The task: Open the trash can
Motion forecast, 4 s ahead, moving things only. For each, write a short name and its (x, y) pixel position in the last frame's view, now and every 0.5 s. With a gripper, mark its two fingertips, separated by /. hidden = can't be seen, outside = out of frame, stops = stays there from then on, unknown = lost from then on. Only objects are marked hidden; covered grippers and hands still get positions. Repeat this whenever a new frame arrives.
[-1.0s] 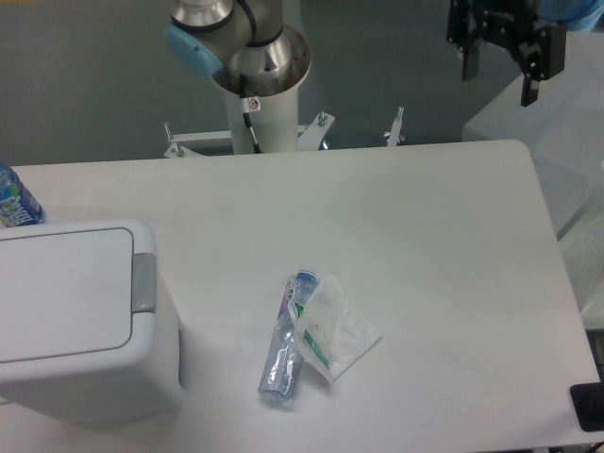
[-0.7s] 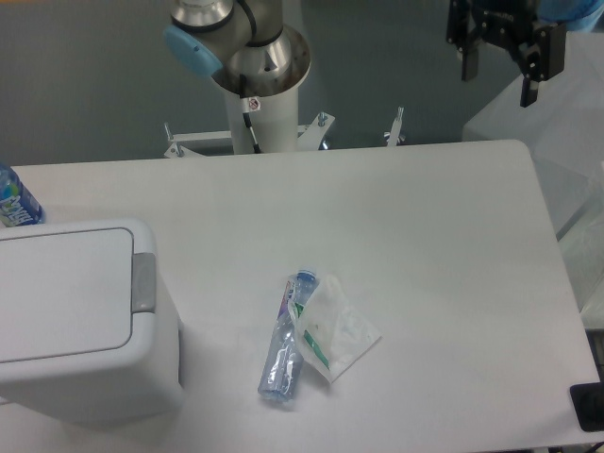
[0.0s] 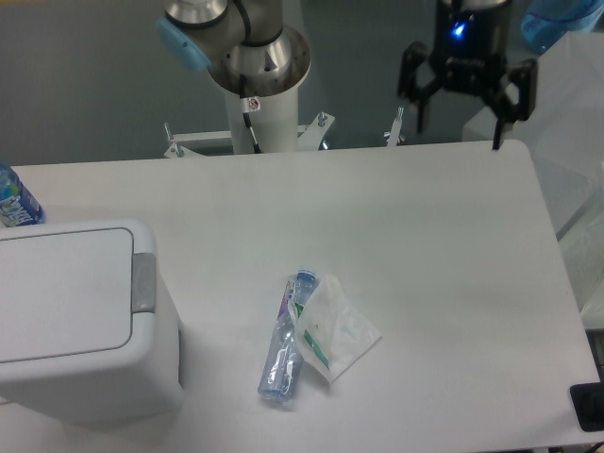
white trash can lid: (64, 294) (64, 294) (64, 294) (64, 294) (64, 294) (64, 294) (50, 286) (21, 269) hidden
gripper: (498, 146)/(428, 131) (429, 211)/(352, 211) (330, 270)/(255, 270) (276, 280)/(201, 282) (234, 286)/(157, 285) (222, 288)/(147, 287) (223, 293)/(148, 291) (224, 296)/(150, 294) (238, 292)/(155, 284)

